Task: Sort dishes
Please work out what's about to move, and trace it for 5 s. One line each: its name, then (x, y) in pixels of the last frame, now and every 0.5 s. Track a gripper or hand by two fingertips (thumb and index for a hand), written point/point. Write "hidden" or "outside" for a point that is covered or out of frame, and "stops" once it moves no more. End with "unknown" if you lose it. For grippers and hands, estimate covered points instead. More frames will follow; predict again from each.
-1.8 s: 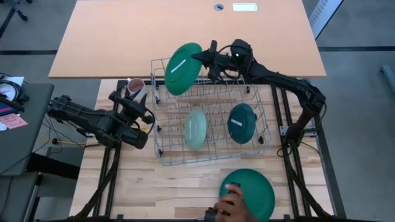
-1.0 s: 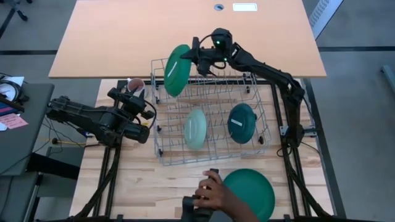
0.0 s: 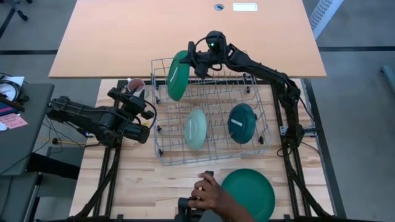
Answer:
human hand: (199, 175)/(188, 204) (200, 174)/(188, 203) (198, 174)/(187, 202) (197, 174)/(185, 201) (199, 175)/(185, 199) (200, 173)/(185, 197) (205, 172)/(188, 193) (208, 172)/(190, 193) (213, 171)/(194, 191) (217, 171)/(197, 188) (215, 171)/(195, 186)
robot's right gripper: (179, 61)/(179, 61) (181, 60)/(180, 59) (180, 62)/(180, 61) (178, 64)/(177, 63) (178, 65)/(177, 63) (178, 65)/(175, 59) (179, 62)/(176, 55) (179, 59)/(179, 57) (180, 54)/(180, 54) (181, 52)/(181, 52) (180, 56)/(179, 56)

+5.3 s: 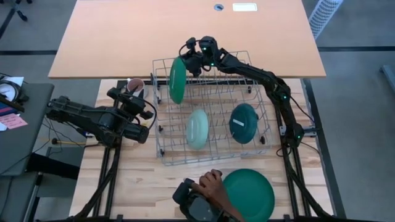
human hand: (212, 171)/(192, 185) (219, 172)/(196, 184) (228, 174)/(203, 182) (245, 183)/(219, 183) outside outside outside outside outside outside outside
robot's left gripper: (139, 86)/(143, 89) (139, 86)/(143, 90) (139, 87)/(143, 90) (139, 87)/(144, 91) (143, 93)/(147, 98) (168, 122)/(169, 127) (165, 136)/(167, 141) (153, 133)/(157, 136) (150, 130)/(154, 133) (148, 125)/(151, 127) (151, 119)/(152, 120)
robot's right gripper: (179, 58)/(179, 56) (181, 61)/(179, 53) (188, 62)/(185, 53) (197, 60)/(195, 51) (228, 75)/(234, 67) (229, 116)/(232, 106) (231, 138)/(231, 127) (228, 156)/(227, 145) (225, 153)/(224, 143) (225, 153)/(224, 142) (224, 145)/(223, 134)

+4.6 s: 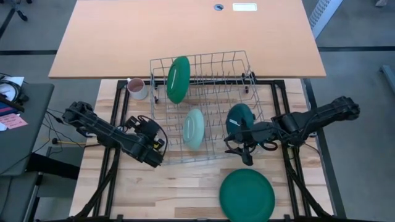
robot's left gripper: (149, 123)/(151, 125) (153, 121)/(154, 122) (173, 159)/(173, 159) (175, 165)/(176, 171) (171, 158)/(172, 166) (165, 155)/(166, 158) (164, 156)/(165, 159) (162, 157)/(162, 161) (162, 157)/(162, 161) (165, 152)/(168, 164) (168, 154)/(171, 167)
robot's right gripper: (224, 152)/(223, 141) (224, 144)/(224, 133) (224, 142)/(223, 131) (224, 145)/(224, 134) (222, 150)/(221, 139) (223, 153)/(221, 141) (223, 153)/(221, 141) (235, 161)/(233, 151) (253, 176)/(255, 167) (260, 185)/(265, 176) (263, 182)/(270, 174)

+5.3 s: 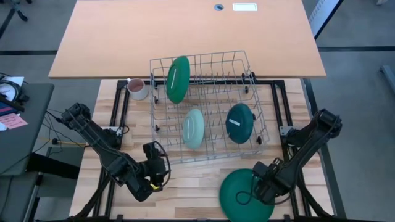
large teal-green plate: (247, 196) (249, 194) (251, 193) (253, 191) (254, 190) (254, 190) (255, 190) (257, 189) (259, 189) (261, 189) (263, 188)
robot's right gripper: (263, 182)/(269, 173) (269, 176)/(272, 172) (270, 176)/(271, 174) (267, 177)/(273, 170) (269, 175)/(275, 168) (270, 175)/(278, 167) (267, 172)/(274, 164) (268, 173)/(274, 166) (273, 169)/(275, 167) (276, 167)/(278, 166) (277, 167)/(277, 167)

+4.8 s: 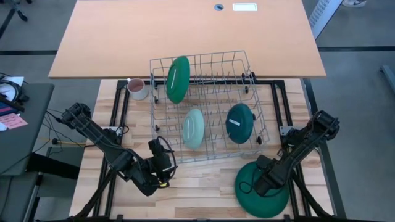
robot's left gripper: (174, 152)/(177, 166) (174, 153)/(177, 167) (175, 156)/(178, 169) (190, 180)/(187, 194) (185, 183)/(182, 198) (180, 191)/(176, 207) (179, 192)/(176, 207) (180, 191)/(177, 206) (181, 188)/(179, 203) stops
robot's right gripper: (276, 167)/(277, 166) (279, 164)/(279, 164) (269, 168)/(269, 167) (261, 197)/(263, 192) (249, 209)/(254, 199) (246, 210)/(252, 201) (245, 209)/(251, 199) (243, 210)/(249, 200) (243, 209)/(249, 200) (244, 207)/(247, 202) (245, 210)/(247, 205)

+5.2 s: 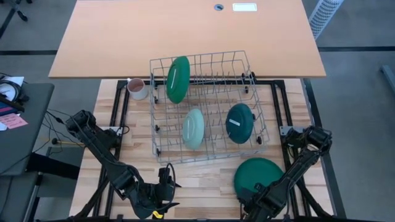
large teal-green plate: (260, 185) (258, 182) (258, 182) (251, 182) (248, 167) (253, 143) (258, 119) (245, 121) (225, 125) (253, 179) (282, 213)
robot's left gripper: (181, 188)/(179, 204) (181, 188)/(179, 204) (181, 188)/(179, 204) (182, 186)/(180, 202) (186, 181)/(185, 197) (184, 161)/(187, 176) (181, 157)/(187, 172) (181, 157)/(187, 172) (178, 154)/(185, 168) (167, 159)/(175, 173) (166, 161)/(174, 176)
robot's right gripper: (246, 210)/(247, 207) (248, 206)/(248, 206) (257, 205)/(257, 205) (259, 211)/(259, 210) (257, 196)/(257, 195) (265, 164)/(265, 164) (269, 150)/(269, 149) (252, 145)/(252, 145) (238, 162)/(238, 162) (299, 201)/(299, 201) (336, 204)/(336, 203)

